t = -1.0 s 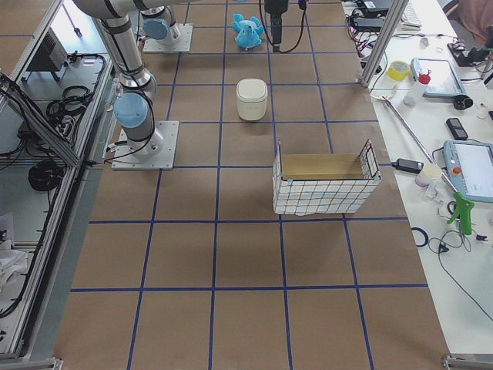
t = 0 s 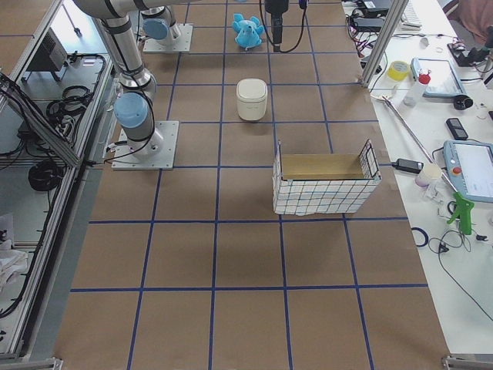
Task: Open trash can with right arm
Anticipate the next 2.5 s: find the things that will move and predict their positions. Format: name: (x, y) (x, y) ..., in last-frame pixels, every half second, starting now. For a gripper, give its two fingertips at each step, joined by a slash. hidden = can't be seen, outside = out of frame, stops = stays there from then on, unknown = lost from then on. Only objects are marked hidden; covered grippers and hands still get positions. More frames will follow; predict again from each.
black robot gripper: (277, 52)/(277, 50) (272, 64)/(272, 63) (266, 78)/(266, 76) (256, 93)/(256, 91) (259, 88)/(259, 87) (261, 84)/(261, 82)

